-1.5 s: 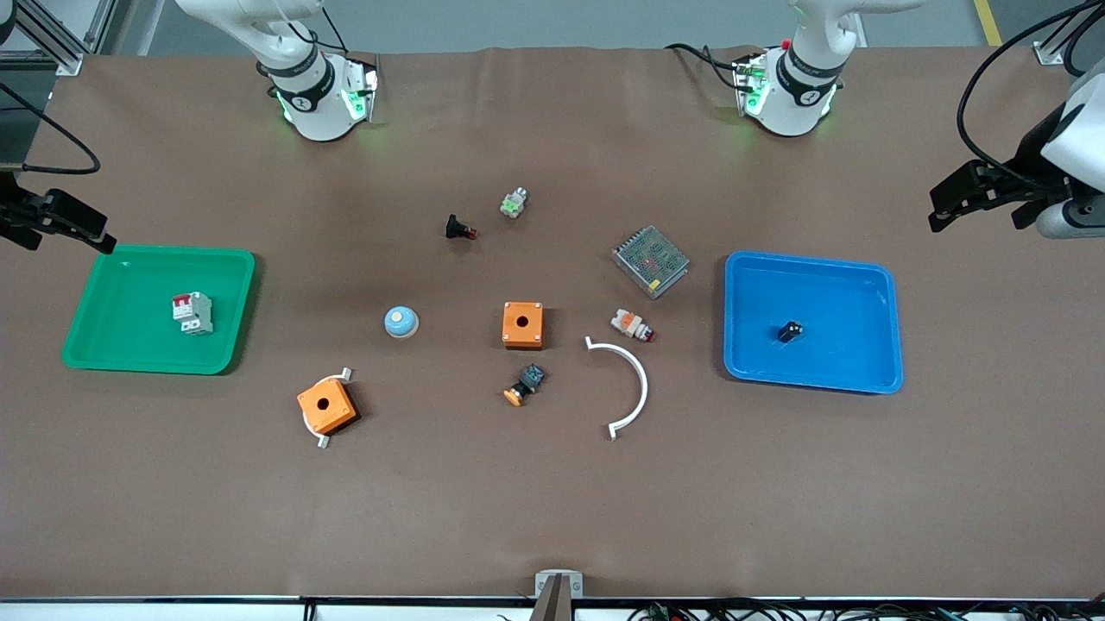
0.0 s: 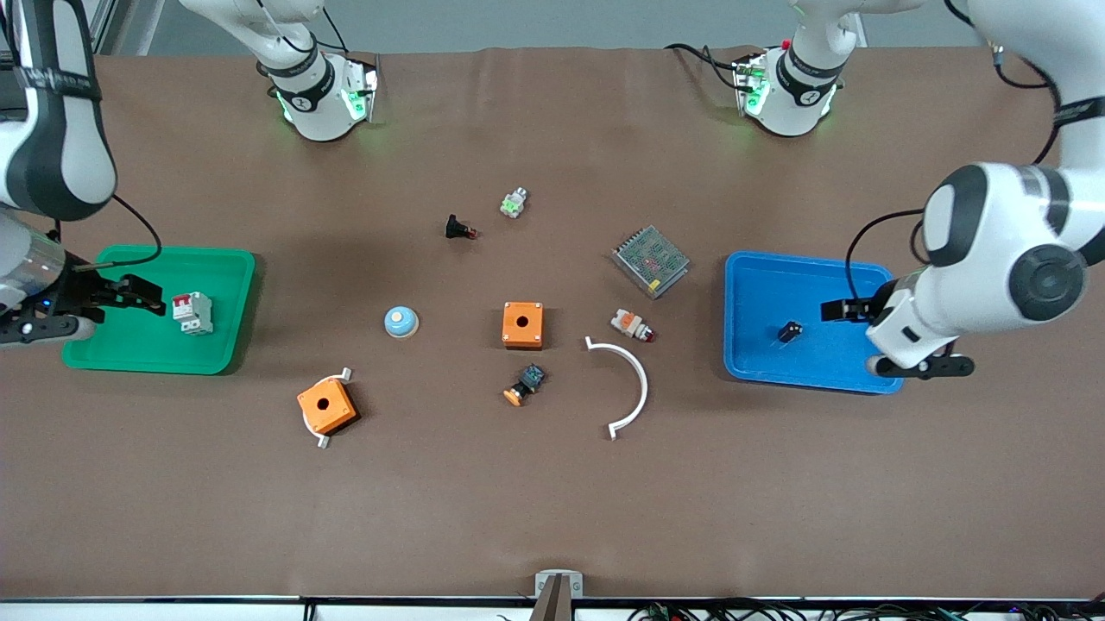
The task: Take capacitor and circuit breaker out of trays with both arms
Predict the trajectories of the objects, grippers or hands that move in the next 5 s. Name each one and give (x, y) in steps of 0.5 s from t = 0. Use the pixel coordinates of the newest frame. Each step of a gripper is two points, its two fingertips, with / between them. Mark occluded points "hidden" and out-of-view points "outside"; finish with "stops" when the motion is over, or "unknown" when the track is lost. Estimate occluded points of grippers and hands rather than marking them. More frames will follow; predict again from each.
white and red circuit breaker: (192, 312) (192, 312) (192, 312) (192, 312) (193, 313) (200, 315) (213, 318) (293, 325) (400, 332) (448, 342) (452, 345)
small black capacitor: (789, 331) hidden hidden hidden (786, 336) (742, 349) (646, 358) (595, 372) (581, 387) stops
robot's left gripper: (829, 315)/(884, 314) (768, 333)/(816, 335) (765, 325)/(811, 328) (772, 323)/(807, 326) (783, 330)/(801, 331) (744, 357)/(763, 355) (650, 357)/(666, 349) (580, 384)/(595, 375) (575, 391)/(589, 383) stops
robot's right gripper: (104, 317)/(161, 310) (143, 318)/(193, 306) (135, 319)/(180, 307) (154, 321)/(197, 309) (177, 319)/(207, 309) (185, 323)/(203, 315) (178, 318)/(199, 312) (313, 313)/(334, 314) (400, 327)/(419, 331) (442, 340)/(460, 345) (427, 340)/(465, 353)

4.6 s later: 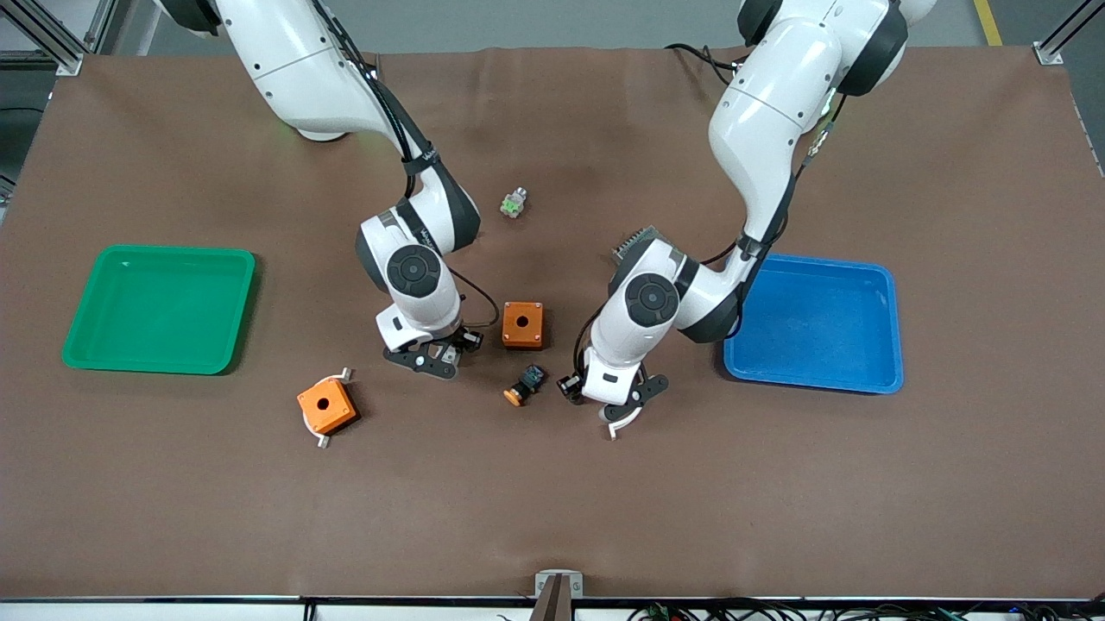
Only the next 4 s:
robot's left gripper: (569, 394)/(587, 383) (570, 399)/(591, 386) (606, 416)/(648, 394) (715, 390)/(767, 375) (829, 358)/(893, 354) (877, 309)/(944, 308) (885, 281)/(955, 279) (899, 268)/(973, 276) (919, 271)/(994, 272)
robot's right gripper: (442, 343)/(460, 348) (418, 335)/(462, 351) (350, 293)/(401, 315) (185, 243)/(250, 255) (43, 219)/(116, 222) outside/(65, 209) (21, 214)/(92, 212) (31, 220)/(101, 216) (34, 220)/(104, 216)

